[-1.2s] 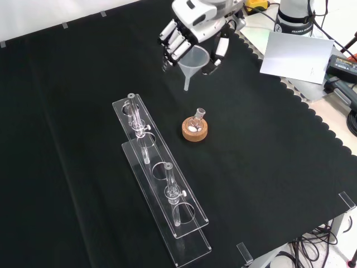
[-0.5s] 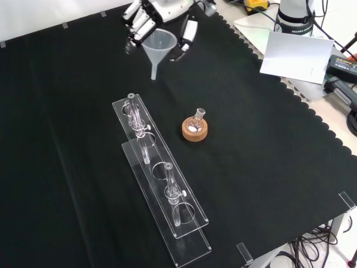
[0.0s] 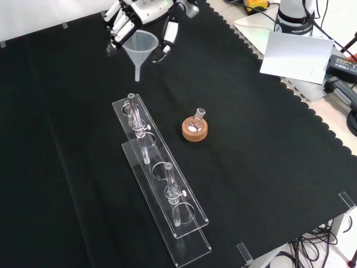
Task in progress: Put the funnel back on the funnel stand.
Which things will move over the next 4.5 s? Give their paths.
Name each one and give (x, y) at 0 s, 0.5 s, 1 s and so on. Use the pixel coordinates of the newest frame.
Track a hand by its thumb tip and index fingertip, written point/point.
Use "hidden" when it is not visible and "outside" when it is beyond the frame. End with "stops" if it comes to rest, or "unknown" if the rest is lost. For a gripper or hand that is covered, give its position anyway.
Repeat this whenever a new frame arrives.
translucent plastic funnel: (139, 49) (130, 67) (132, 73) (133, 77) (134, 86) (134, 91) (132, 96) (129, 100) stops
white five-fingered robot hand: (154, 61)/(113, 52) (146, 79)/(103, 72) (147, 85)/(106, 81) (148, 90)/(107, 86) (149, 98)/(109, 96) (149, 102)/(110, 102) (152, 104)/(110, 105) (160, 97)/(112, 97) (168, 78)/(119, 73) (174, 62)/(124, 54)

